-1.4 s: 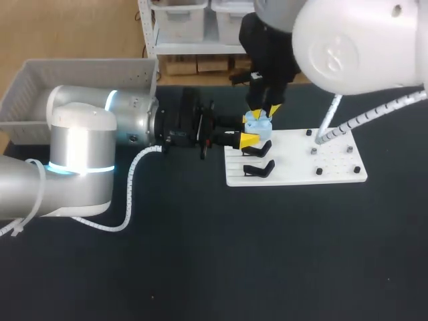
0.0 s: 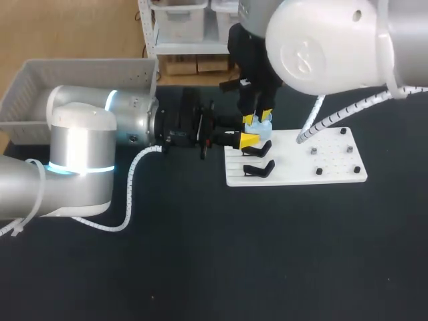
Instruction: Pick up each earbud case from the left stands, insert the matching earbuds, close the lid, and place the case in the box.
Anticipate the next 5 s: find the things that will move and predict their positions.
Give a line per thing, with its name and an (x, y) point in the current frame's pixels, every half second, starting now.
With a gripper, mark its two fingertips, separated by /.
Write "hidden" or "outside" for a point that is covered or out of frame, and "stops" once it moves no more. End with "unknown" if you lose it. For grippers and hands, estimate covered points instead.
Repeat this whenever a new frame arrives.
robot's right gripper: (251, 122)/(259, 119) (250, 122)/(258, 120) (249, 123)/(260, 120) (243, 118)/(284, 109) (257, 114)/(302, 108) (265, 118)/(310, 113) (263, 120)/(307, 115) (262, 121)/(306, 115) (261, 117)/(305, 113) (267, 115)/(312, 110) (268, 125)/(314, 120)

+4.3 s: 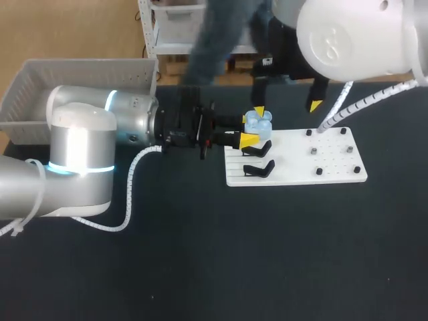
light blue earbud case: (258, 126) (258, 126) (258, 126) (258, 126) (258, 126) (258, 126) (258, 126) (258, 128) (258, 129) (224, 111) (204, 100)
robot's left gripper: (259, 128)/(259, 137) (259, 128)/(259, 137) (259, 128)/(259, 137) (259, 128)/(259, 137) (259, 128)/(259, 137) (259, 128)/(259, 137) (259, 128)/(259, 137) (259, 128)/(259, 137) (259, 128)/(258, 137) (241, 114)/(241, 123) (172, 92)/(173, 101)
robot's right gripper: (263, 115)/(308, 110) (269, 122)/(314, 117) (264, 128)/(309, 122) (260, 127)/(305, 121) (257, 108)/(302, 106) (267, 88)/(310, 95) (267, 105)/(309, 110) (268, 115)/(312, 119) (268, 108)/(312, 115) (277, 91)/(320, 102) (282, 98)/(325, 111)

